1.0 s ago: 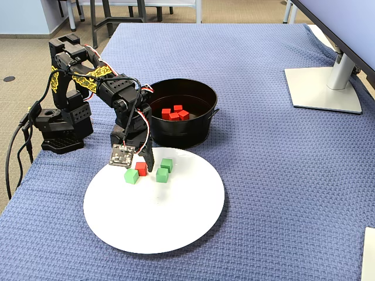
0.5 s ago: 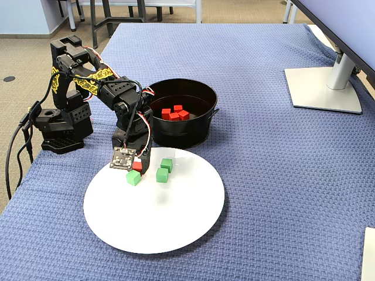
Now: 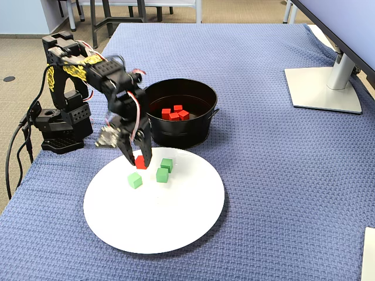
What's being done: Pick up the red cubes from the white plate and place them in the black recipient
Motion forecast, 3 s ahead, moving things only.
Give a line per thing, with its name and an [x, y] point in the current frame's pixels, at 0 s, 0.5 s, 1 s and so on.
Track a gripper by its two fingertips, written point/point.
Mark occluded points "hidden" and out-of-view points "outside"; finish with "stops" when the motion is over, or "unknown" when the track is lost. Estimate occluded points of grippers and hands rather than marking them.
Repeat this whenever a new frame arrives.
red cube: [141, 162] [176, 113] [183, 107] [183, 112] [183, 117] stops
gripper: [137, 168]/[139, 168] [171, 121]/[172, 121] [184, 85]/[203, 75] [148, 141]/[158, 138] [149, 147]/[149, 147] [147, 140]/[147, 140] [138, 137]/[138, 137]

